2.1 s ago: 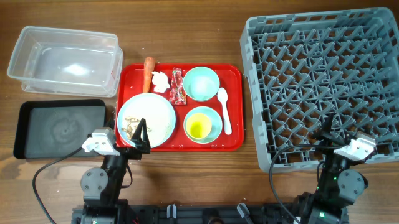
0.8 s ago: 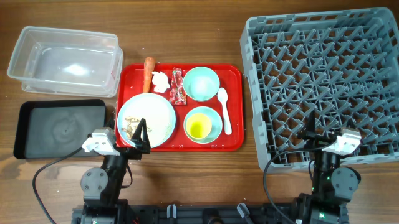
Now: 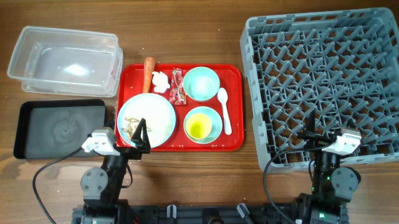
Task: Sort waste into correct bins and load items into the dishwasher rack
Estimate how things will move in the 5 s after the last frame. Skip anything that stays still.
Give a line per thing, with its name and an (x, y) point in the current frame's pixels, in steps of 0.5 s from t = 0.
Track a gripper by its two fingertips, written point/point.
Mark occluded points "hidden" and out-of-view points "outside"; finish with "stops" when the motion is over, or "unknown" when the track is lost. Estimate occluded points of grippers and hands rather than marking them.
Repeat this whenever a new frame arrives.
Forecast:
yellow cup: (198, 126) (198, 126) (198, 126) (194, 116) (182, 89) (190, 90) (227, 93) (277, 107) (318, 107) (301, 116) (228, 135)
robot's left gripper: (114, 120)/(143, 120) (106, 98)/(139, 104) (152, 101)/(173, 97) (190, 125)/(190, 125) (178, 90)/(178, 90) (183, 95)/(183, 93) (163, 87)/(181, 80) stops
robot's right gripper: (313, 113)/(348, 120) (306, 107)/(339, 104) (275, 91)/(294, 95) (264, 94)/(287, 98) (208, 100)/(220, 78) (193, 106)/(195, 86) (254, 107)/(274, 103) (273, 114)/(293, 120) (356, 106)/(370, 122) (339, 103)/(350, 119) (292, 102)/(306, 110)

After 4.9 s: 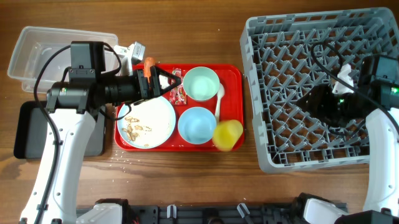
yellow cup: (228, 134) (230, 135) (222, 135) (222, 135) (222, 136) (222, 135) (222, 132) (226, 128) (222, 118) (216, 106) (208, 100)
light blue bowl: (197, 125) (195, 125) (194, 125) (193, 125) (192, 126) (191, 126) (191, 126) (190, 126) (190, 128) (189, 131) (188, 132)
robot's left gripper: (162, 88)/(180, 81) (151, 94)/(172, 86) (113, 96)/(133, 76) (118, 97)/(139, 79) (118, 97)/(139, 79) (118, 97)/(139, 79) (122, 97)/(144, 80) (178, 116)/(203, 122) (221, 125)/(233, 133) (231, 135)/(232, 135) (166, 79)/(166, 79)
robot's right gripper: (298, 104)/(311, 112) (237, 124)/(255, 120) (224, 134)/(240, 129) (218, 145)/(235, 139) (213, 148)/(233, 144) (212, 141)/(232, 141) (225, 142)/(244, 140) (259, 93)/(285, 100) (268, 96)/(296, 106) (267, 98)/(295, 108) (228, 100)/(250, 99)

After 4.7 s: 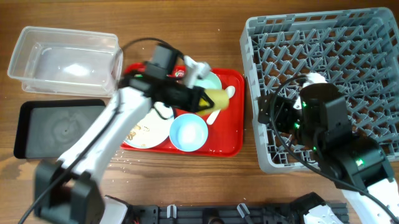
yellow cup: (213, 101) (204, 99) (196, 97) (239, 97) (282, 103) (282, 108) (276, 110) stops
mint green bowl: (203, 87) (203, 87) (203, 87) (203, 87) (203, 87) (203, 87) (208, 81) (252, 55) (337, 45) (317, 54) (305, 63)
robot's left gripper: (218, 111)/(218, 111) (168, 80)/(168, 80) (189, 103)/(189, 103) (193, 106)/(193, 107) (167, 76)/(172, 83) (159, 75)/(172, 76) (72, 100)/(93, 75) stops
robot's right gripper: (261, 101)/(290, 109) (206, 100)/(223, 87) (205, 104)/(215, 82) (208, 109)/(209, 92) (284, 108)/(305, 113) (273, 80)/(298, 84) (212, 83)/(228, 85) (299, 47)/(299, 47) (347, 43)/(348, 43) (293, 46)/(319, 33) (200, 125)/(218, 117)

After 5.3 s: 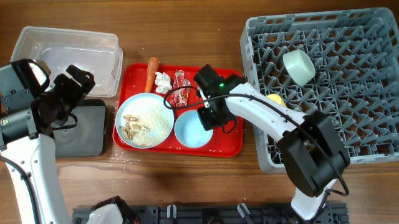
light blue bowl: (194, 129) (370, 39) (355, 53) hidden (332, 65) stops
robot's right gripper: (211, 126)/(211, 126) (382, 38)/(382, 38) (361, 51)/(364, 50) (280, 55)/(306, 53) (210, 110)/(223, 115) (219, 121)/(220, 122) (266, 62)/(268, 61) (254, 87)/(284, 74) (287, 113)/(328, 103) (305, 114)/(343, 116) (304, 114)/(342, 116)

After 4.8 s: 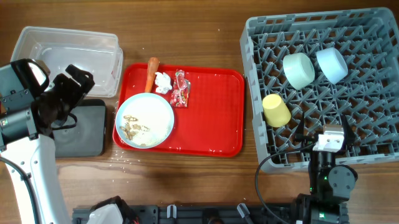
crumpled white napkin: (163, 83) (163, 83) (163, 83) hidden (56, 75) hidden hidden hidden (56, 75) stops
red candy wrapper: (180, 89) (180, 89) (180, 89) (180, 89) (180, 89) (151, 83) (101, 72) (91, 70) stops
orange carrot: (152, 75) (152, 75) hidden (152, 75) hidden hidden (152, 75) (150, 75) (143, 81) (116, 110) (88, 140)
robot's left gripper: (71, 101)/(91, 75) (78, 86)/(96, 60) (156, 81)/(177, 79) (160, 72)/(160, 72) (100, 59)/(121, 50) (178, 95)/(184, 96) (86, 57)/(90, 54) (148, 66)/(171, 66) (140, 59)/(145, 59) (77, 133)/(80, 128) (127, 114)/(147, 100)

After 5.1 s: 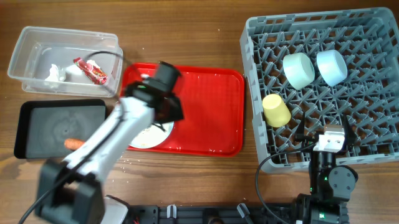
light blue plate: (145, 121) (148, 114) (140, 80) (85, 34) (73, 34) (144, 36) (272, 42) stops
rice and food scraps: (144, 124) (147, 117) (137, 86) (87, 61) (83, 70) stops
robot's left gripper: (155, 119)/(177, 114) (177, 121)/(177, 121) (178, 85)/(178, 85) (116, 29)/(116, 29) (67, 27)/(67, 27) (135, 27)/(135, 27) (284, 32)/(284, 32) (166, 59)/(195, 49) (134, 56)/(173, 61) (106, 118)/(140, 120) (111, 117)/(144, 121)

